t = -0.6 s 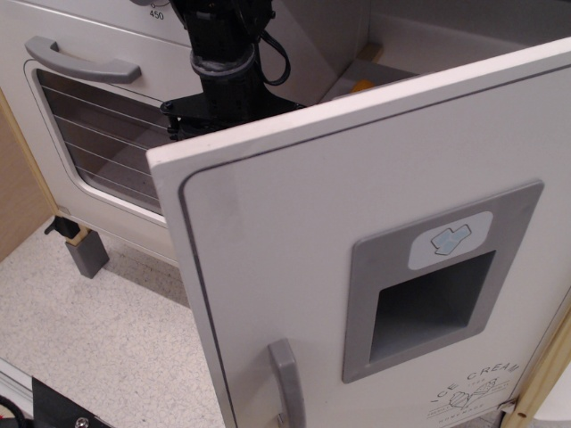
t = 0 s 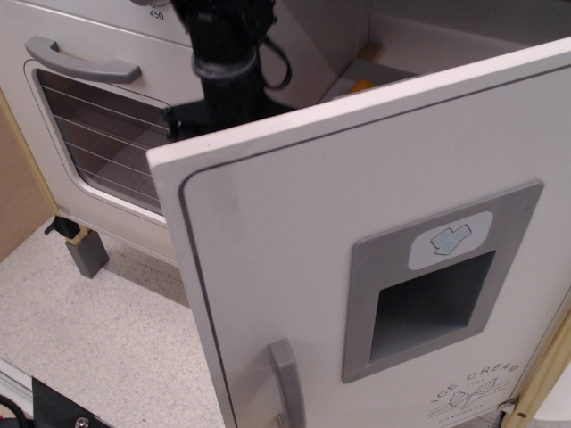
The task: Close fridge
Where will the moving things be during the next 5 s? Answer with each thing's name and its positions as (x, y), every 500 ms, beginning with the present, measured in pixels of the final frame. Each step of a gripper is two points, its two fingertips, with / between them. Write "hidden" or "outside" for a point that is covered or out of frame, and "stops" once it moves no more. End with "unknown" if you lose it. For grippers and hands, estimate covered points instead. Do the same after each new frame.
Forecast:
white toy fridge door: (385, 272) (391, 281) (396, 291) (391, 281) (385, 270) (382, 261) (380, 232) (380, 214) (379, 217) (381, 208) (381, 208)
black robot gripper: (214, 196)/(293, 196) (237, 136)/(322, 137) (260, 76)/(352, 78) (260, 83)/(351, 93) (251, 119)/(343, 140) (245, 132)/(344, 161) (254, 80)/(355, 104) (250, 59)/(350, 79) (239, 88)/(335, 112) (240, 215)/(337, 266) (279, 276)/(365, 306)

